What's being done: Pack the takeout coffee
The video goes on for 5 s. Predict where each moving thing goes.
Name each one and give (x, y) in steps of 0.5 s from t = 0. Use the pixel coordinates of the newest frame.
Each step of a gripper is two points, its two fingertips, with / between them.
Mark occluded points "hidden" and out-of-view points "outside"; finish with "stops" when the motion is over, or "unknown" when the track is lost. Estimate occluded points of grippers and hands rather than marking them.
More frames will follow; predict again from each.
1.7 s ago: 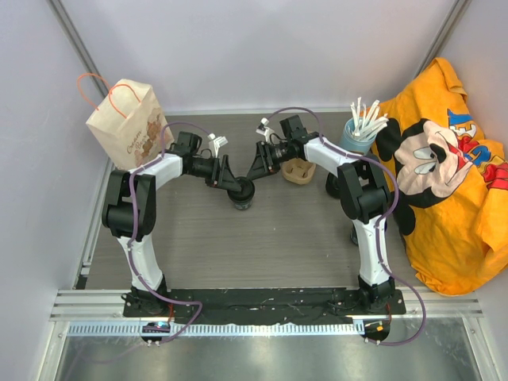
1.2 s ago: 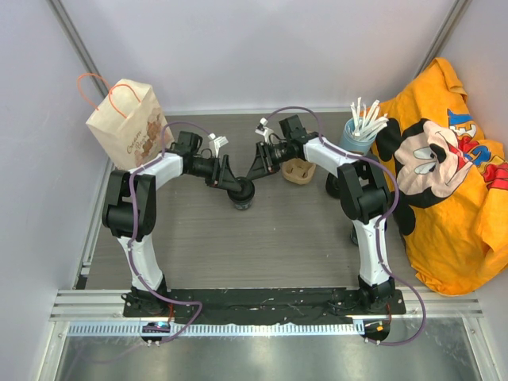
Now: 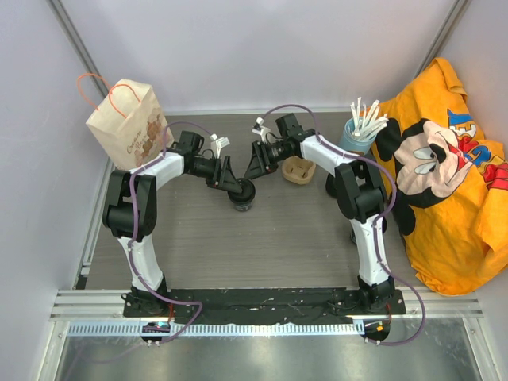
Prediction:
robot's right gripper: (244, 179)/(250, 179) (239, 180)/(244, 181) (241, 184)/(244, 184) (244, 186)/(247, 185) (244, 186)/(247, 184) (244, 187)/(247, 184) (253, 176)/(262, 173) (260, 198)/(266, 196) (254, 201)/(262, 201) (253, 198)/(257, 199) (253, 197)/(256, 198)

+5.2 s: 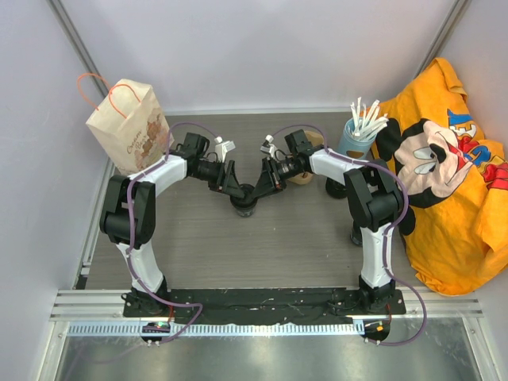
robot's left gripper: (237, 195)/(243, 196) (235, 195)/(244, 197) (235, 196)/(244, 198) (232, 195)/(243, 196) (226, 191)/(239, 193) (224, 187)/(238, 190) (221, 180)/(233, 181) (196, 136)/(215, 148) (139, 123)/(173, 133) (101, 118)/(138, 125) (100, 111)/(134, 113)
robot's right gripper: (253, 196)/(256, 198) (252, 195)/(255, 196) (251, 194)/(254, 195) (250, 194)/(254, 195) (250, 195)/(256, 196) (250, 195)/(257, 194) (253, 194)/(261, 191) (266, 176)/(276, 160) (277, 163)/(290, 138) (278, 173)/(288, 145) (279, 174)/(289, 145)

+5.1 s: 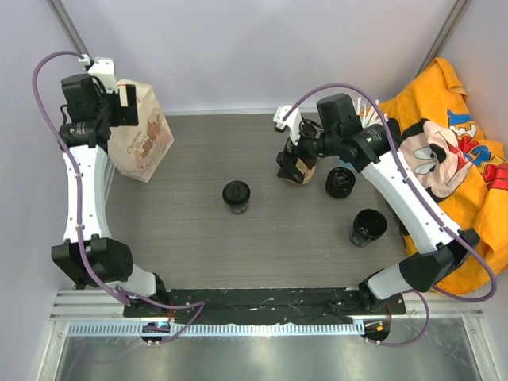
paper bag with orange handles: (131, 129) (131, 129) (131, 129) (137, 134) (152, 152) (171, 173) stops
robot's left gripper: (99, 109)/(133, 110) (110, 107)/(138, 105) (121, 101)/(132, 100) (131, 100)/(132, 100) (147, 111)/(148, 111) (176, 141)/(177, 142) (174, 144)/(187, 149) (164, 135)/(187, 144) (155, 133)/(180, 142) (147, 132)/(174, 139) (146, 131)/(173, 138)
robot's right gripper: (279, 174)/(289, 145) (279, 175)/(289, 146) (279, 176)/(289, 147) (279, 175)/(288, 147) (276, 177)/(285, 149) (260, 197)/(263, 170) (247, 203)/(250, 176) (239, 203)/(239, 179) (239, 208)/(236, 188) (233, 210)/(230, 195) (234, 208)/(232, 194)

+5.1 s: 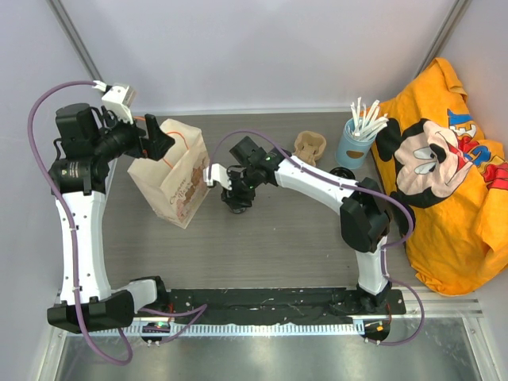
black lidded coffee cup: (236, 196) (236, 196) (236, 196) (238, 196) (239, 196) (243, 189) (248, 160) (258, 121) (253, 110) (249, 109) (253, 100)
robot's left gripper: (146, 131)/(173, 138) (146, 131)/(173, 138) (146, 131)/(173, 138) (146, 132)/(174, 139) (146, 132)/(174, 139) (141, 126)/(170, 133) (111, 99)/(148, 104) (111, 113)/(143, 114) (120, 120)/(143, 124) (138, 124)/(138, 124) (163, 124)/(164, 124)
robot's right gripper: (234, 208)/(233, 195) (235, 204)/(234, 194) (238, 200)/(238, 191) (239, 204)/(238, 195) (240, 200)/(240, 200) (241, 195)/(241, 194) (244, 165)/(244, 164) (250, 114)/(250, 114) (252, 114)/(252, 113) (251, 114)/(251, 113) (257, 105)/(257, 105)

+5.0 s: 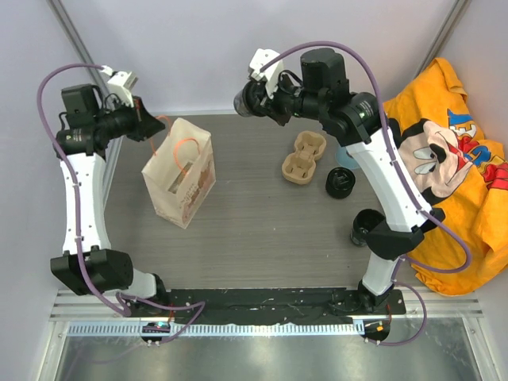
black lidded coffee cup: (253, 100) (272, 80) (269, 80) (238, 107) (226, 120) (225, 124) (223, 130) (221, 141) (220, 147) (223, 134) (224, 136)
paper bag with orange handles: (180, 172) (206, 169) (227, 174) (224, 182) (218, 183) (214, 184) (213, 183) (214, 181) (216, 181) (214, 186) (215, 186)
brown cardboard cup carrier: (183, 187) (204, 180) (223, 186) (223, 192) (220, 194) (218, 195) (217, 195) (218, 195) (218, 195) (216, 200) (216, 199)
robot's left gripper: (163, 124)/(164, 124) (192, 120)/(193, 120) (210, 121)/(211, 121) (215, 130)/(215, 129) (211, 131)/(211, 131) (207, 133)/(208, 133) (203, 134)/(203, 134) (199, 130)/(200, 130) stops
robot's right gripper: (257, 105)/(257, 105) (274, 88)/(275, 88) (276, 87)/(277, 87) (247, 115)/(247, 114) (233, 120)/(233, 120) (232, 126)/(232, 125) (233, 133)/(233, 132) (223, 142)/(223, 142) (222, 149)/(222, 148) (231, 132)/(231, 132) (230, 135)/(230, 134)

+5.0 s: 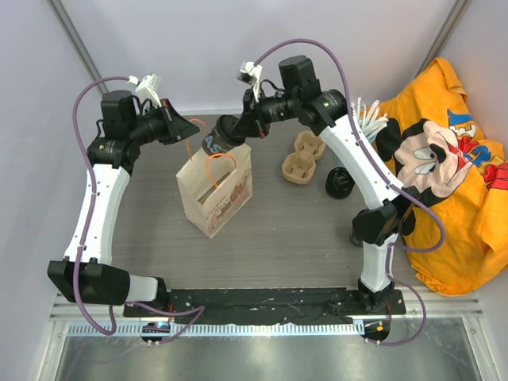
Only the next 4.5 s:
black lidded coffee cup: (224, 135) (221, 148) (218, 162) (219, 165) (220, 168) (222, 172) (222, 175) (219, 177) (221, 176) (225, 176)
robot's right gripper: (231, 134)/(231, 134) (226, 145)/(226, 145) (221, 159)/(221, 159) (219, 162)/(219, 161) (213, 169)/(213, 168) (220, 175)/(220, 174) (224, 175)/(224, 175) (220, 178)/(220, 178) (221, 175)/(220, 175) (227, 177)/(227, 177)

